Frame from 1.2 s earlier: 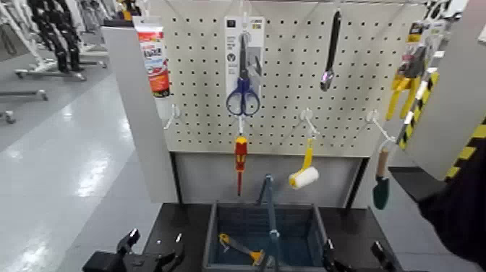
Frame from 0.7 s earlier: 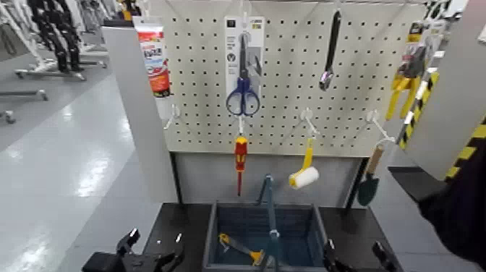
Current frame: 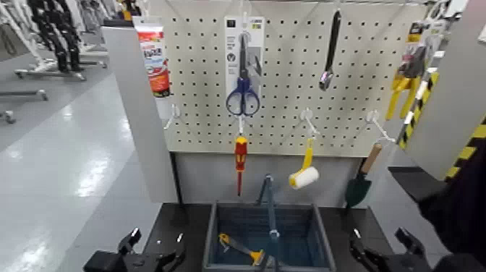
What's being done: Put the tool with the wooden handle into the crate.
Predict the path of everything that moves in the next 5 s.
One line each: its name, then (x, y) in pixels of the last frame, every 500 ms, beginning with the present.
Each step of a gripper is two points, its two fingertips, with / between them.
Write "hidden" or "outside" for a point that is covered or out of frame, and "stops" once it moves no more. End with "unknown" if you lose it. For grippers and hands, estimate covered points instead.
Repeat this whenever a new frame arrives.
green trowel with wooden handle: (361, 179) (376, 180) (363, 179) (367, 179) (371, 179) (375, 179) (377, 179) (374, 178) (375, 180) (385, 185) (397, 190)
robot's right gripper: (352, 237)/(398, 234) (378, 225)/(422, 217) (389, 213)/(430, 201) (393, 200)/(429, 185) (385, 187)/(415, 170) (373, 180)/(398, 163) (363, 176)/(385, 160) (359, 168)/(367, 162) (363, 162)/(365, 161) (367, 163)/(368, 161) (383, 164)/(384, 163)

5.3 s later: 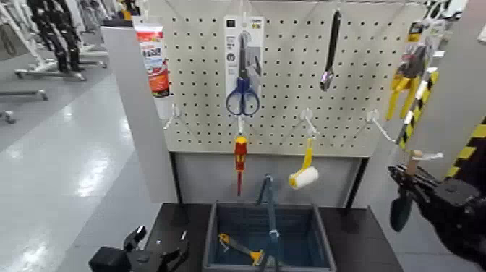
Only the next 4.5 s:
green trowel with wooden handle: (405, 194) (407, 194) (396, 189) (356, 186) (317, 200) (294, 214) (280, 234) (272, 245) stops
robot's right gripper: (395, 172)/(397, 171) (398, 173)/(400, 172) (390, 168)/(391, 167) (353, 166)/(354, 165) (313, 182)/(314, 181) (289, 195)/(291, 194) (286, 201)/(298, 195) (297, 207)/(320, 196) (321, 206)/(357, 199) (337, 219)/(384, 215)

